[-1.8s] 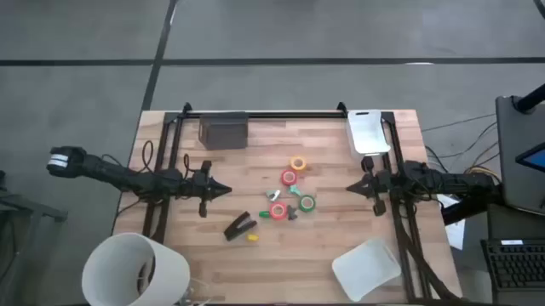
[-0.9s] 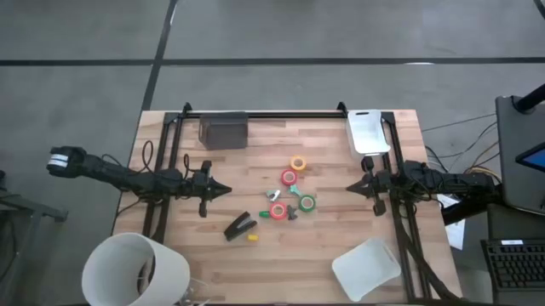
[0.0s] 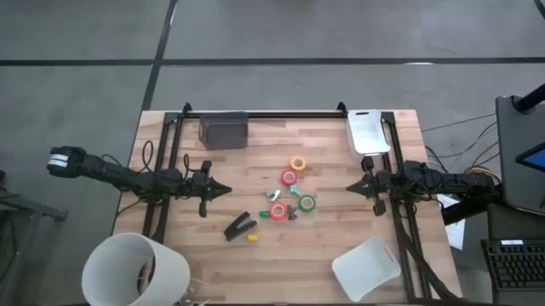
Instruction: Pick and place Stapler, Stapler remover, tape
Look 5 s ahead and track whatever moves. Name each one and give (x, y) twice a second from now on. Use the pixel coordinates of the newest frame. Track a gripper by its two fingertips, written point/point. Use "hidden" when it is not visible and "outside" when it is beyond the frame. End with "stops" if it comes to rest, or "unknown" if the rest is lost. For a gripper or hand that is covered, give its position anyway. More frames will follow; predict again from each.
green tape roll: (307, 203) (307, 203) (307, 203) (307, 203) (307, 203) (307, 203) (307, 203) (309, 204) (324, 224) (350, 254) (366, 265)
robot's right gripper: (346, 189)/(346, 189) (348, 187)/(348, 187) (344, 186)/(344, 186) (321, 194)/(321, 194) (308, 190)/(310, 184) (305, 199)/(309, 192) (307, 198)/(310, 192) (310, 198)/(310, 197) (322, 215)/(322, 213) (351, 254)/(351, 252) (373, 260)/(374, 258)

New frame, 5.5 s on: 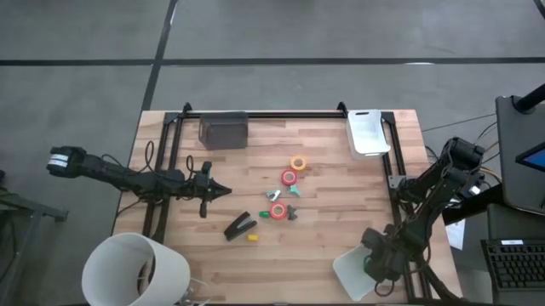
robot's right gripper: (374, 260)/(376, 257) (374, 261)/(377, 256) (366, 260)/(368, 255) (340, 237)/(341, 233) (320, 198)/(323, 192) (305, 169)/(311, 162) (303, 161)/(309, 155) (300, 162)/(305, 157) (302, 160)/(307, 155) (299, 161)/(304, 157) (301, 162)/(303, 160)

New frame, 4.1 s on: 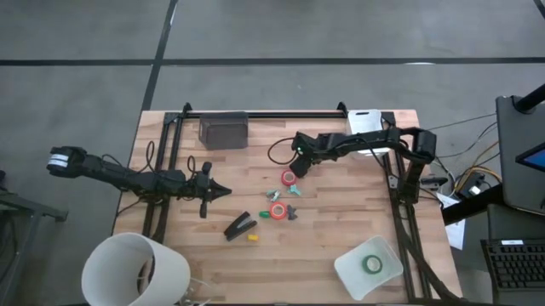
yellow tape roll: hidden hidden hidden hidden hidden (300, 180) hidden hidden (354, 256) (368, 263) (374, 262)
robot's right gripper: (301, 160)/(306, 156) (299, 163)/(303, 159) (301, 161)/(302, 160) (300, 159)/(301, 157) (301, 163)/(302, 161) (300, 175)/(301, 174) (311, 196)/(312, 194) (335, 233)/(336, 231) (362, 256)/(363, 254) (371, 261)/(372, 259) (380, 259)/(381, 258)

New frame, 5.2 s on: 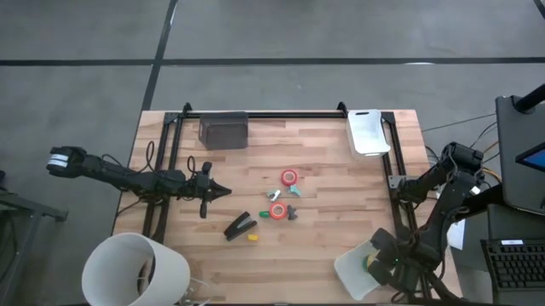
robot's right gripper: (380, 257)/(382, 255) (378, 260)/(380, 257) (375, 264)/(383, 255) (378, 260)/(386, 250) (357, 243)/(364, 233) (325, 213)/(331, 202) (298, 175)/(303, 166) (292, 170)/(298, 162) (290, 174)/(295, 165) (290, 177)/(294, 172) (291, 171)/(292, 170)

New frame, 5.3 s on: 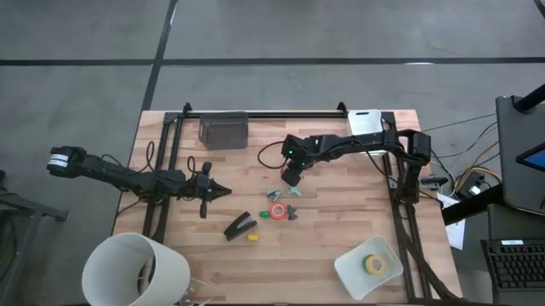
pinkish-red tape roll: (289, 171) hidden (312, 198) (340, 239) (351, 261) (352, 267) (351, 265) hidden hidden hidden (350, 263)
robot's right gripper: (289, 167)/(290, 166) (291, 167)/(292, 166) (307, 187)/(308, 185) (343, 234)/(343, 232) (355, 261)/(356, 258) (354, 261)/(354, 258) (353, 262)/(354, 259) (353, 262)/(355, 257) (348, 253)/(351, 242) (309, 244)/(309, 233) (282, 226)/(281, 218)

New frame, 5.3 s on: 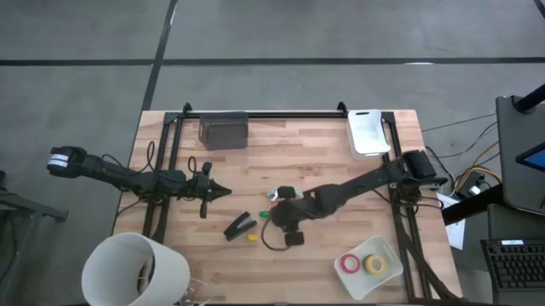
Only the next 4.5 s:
orange-red tape roll: hidden hidden hidden hidden hidden (340, 248) (356, 262) (354, 264) stops
robot's right gripper: (275, 222)/(274, 214) (277, 221)/(276, 209) (278, 219)/(277, 214) (277, 216)/(277, 215) (296, 233)/(296, 231) (339, 255)/(339, 253) (355, 271)/(355, 269) (354, 275)/(355, 273) (350, 273)/(350, 271) (350, 274)/(351, 270)

